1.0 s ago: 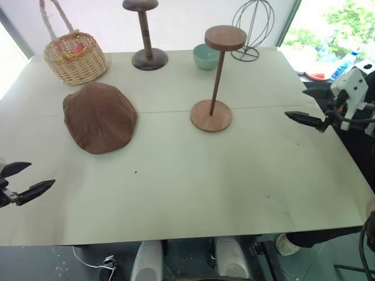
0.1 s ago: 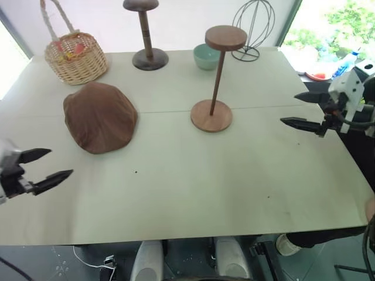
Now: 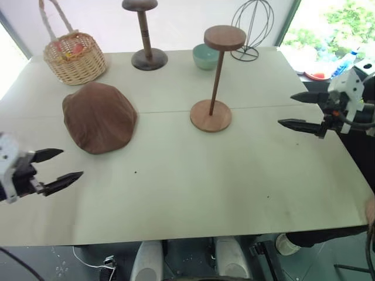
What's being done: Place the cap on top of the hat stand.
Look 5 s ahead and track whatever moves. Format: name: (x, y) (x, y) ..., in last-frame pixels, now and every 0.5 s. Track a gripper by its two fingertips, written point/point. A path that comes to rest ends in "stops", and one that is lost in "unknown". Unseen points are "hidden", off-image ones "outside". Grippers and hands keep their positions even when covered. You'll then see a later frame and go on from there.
brown flat cap: (100, 118) (105, 116) (110, 114) (110, 109) (112, 107) (110, 104) (118, 20) (240, 3) (253, 29) (250, 45) (246, 50)
left gripper: (64, 151)/(84, 172) (87, 125)/(104, 151) (108, 129)/(115, 150) (104, 114)/(111, 136) (105, 105)/(110, 125) (110, 110)/(111, 115) (103, 21)/(104, 29) (193, 0)/(195, 3) (234, 25)/(233, 32) (227, 36)/(225, 56) (205, 34)/(206, 80)
right gripper: (290, 97)/(277, 121) (248, 118)/(241, 150) (244, 118)/(232, 148) (243, 112)/(230, 142) (242, 108)/(228, 137) (245, 103)/(230, 132) (296, 78)/(277, 108) (328, 63)/(304, 91) (326, 60)/(302, 88) (323, 60)/(298, 88) (303, 71)/(279, 102)

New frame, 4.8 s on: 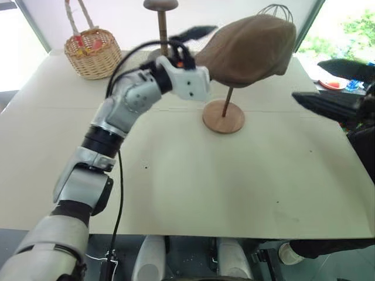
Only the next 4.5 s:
brown flat cap: (247, 51) (244, 49) (243, 48) (240, 48) (237, 47) (237, 43) (237, 22) (232, 34) (227, 55) (226, 57)
left gripper: (217, 27)/(217, 75) (186, 45)/(191, 88) (156, 60)/(160, 93) (139, 69)/(137, 89) (142, 68)/(140, 89) (144, 64)/(143, 85) (143, 61)/(144, 81) (140, 58)/(142, 79) (139, 56)/(141, 77) (137, 56)/(140, 77)
right gripper: (317, 64)/(291, 94) (283, 81)/(260, 114) (248, 84)/(228, 121) (219, 71)/(207, 105) (210, 68)/(205, 97) (213, 56)/(212, 73) (231, 26)/(229, 41) (238, 35)/(236, 51) (242, 53)/(229, 84) (272, 62)/(252, 104)

